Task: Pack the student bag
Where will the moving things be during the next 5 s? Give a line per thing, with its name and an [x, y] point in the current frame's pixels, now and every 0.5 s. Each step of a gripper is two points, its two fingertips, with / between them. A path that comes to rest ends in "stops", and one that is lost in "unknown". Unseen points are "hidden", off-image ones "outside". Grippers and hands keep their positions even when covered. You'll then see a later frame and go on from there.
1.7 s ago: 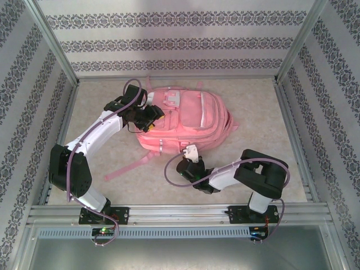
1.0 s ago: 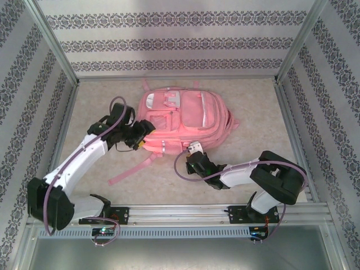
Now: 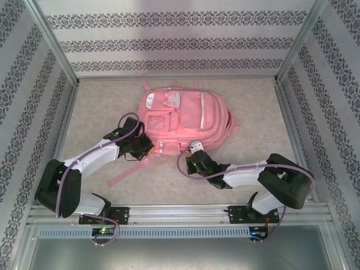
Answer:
pink backpack: [184, 120] [180, 119] [176, 117] [172, 116] [168, 115] [167, 115] [166, 115] [167, 115] [170, 114] [173, 113] [176, 111]
robot's left gripper: [152, 148]/[152, 148] [146, 143]/[146, 142] [137, 135]/[137, 135] [127, 132]/[133, 125] [142, 143]/[147, 136] [149, 137]/[149, 137] [143, 136]/[143, 136] [141, 136]/[141, 136] [141, 123]/[148, 117] [137, 138]/[143, 131] [145, 129]/[146, 127]
robot's right gripper: [189, 157]/[189, 157] [191, 156]/[191, 155] [199, 157]/[199, 156] [179, 160]/[180, 159] [164, 158]/[165, 158] [165, 158]/[165, 158] [175, 157]/[176, 157] [187, 157]/[187, 157] [166, 158]/[166, 158] [152, 151]/[152, 151] [151, 150]/[151, 150]

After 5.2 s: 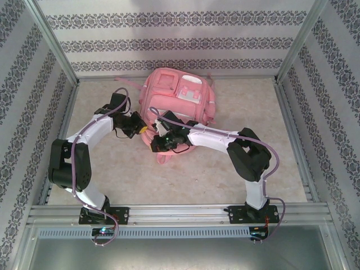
robot's left gripper: [146, 128]/[146, 128] [145, 128]/[145, 128] [145, 126]/[145, 126] [133, 115]/[141, 106] [131, 136]/[137, 128] [136, 138]/[140, 133] [135, 144]/[140, 137] [139, 138]/[139, 137] stops
robot's right gripper: [153, 150]/[153, 150] [168, 154]/[168, 154] [181, 152]/[181, 152] [157, 146]/[157, 146] [150, 145]/[151, 145] [151, 148]/[152, 148] [152, 146]/[152, 146] [154, 148]/[154, 148] [165, 151]/[165, 151] [181, 148]/[181, 148] [192, 144]/[192, 144]

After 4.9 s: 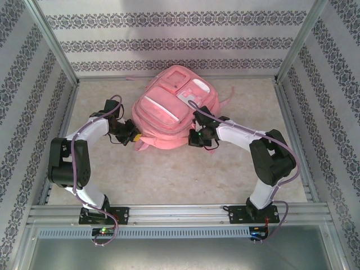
pink backpack: [175, 108] [175, 108] [177, 116] [179, 123] [183, 129] stops
robot's left gripper: [140, 137]/[140, 136] [140, 137]/[140, 136] [147, 148]/[147, 148] [169, 172]/[175, 171] [185, 173]/[191, 174] [183, 172]/[193, 176] [135, 133]/[154, 133] [104, 142]/[124, 144] [107, 126]/[127, 126] stops
robot's right gripper: [192, 144]/[192, 144] [194, 143]/[195, 144] [207, 132]/[218, 134] [222, 136]/[233, 138] [230, 136]/[240, 139] [228, 142]/[235, 148] [222, 124]/[240, 131] [225, 136]/[245, 133] [241, 129]/[261, 132] [232, 120]/[251, 121] [233, 120]/[252, 121]

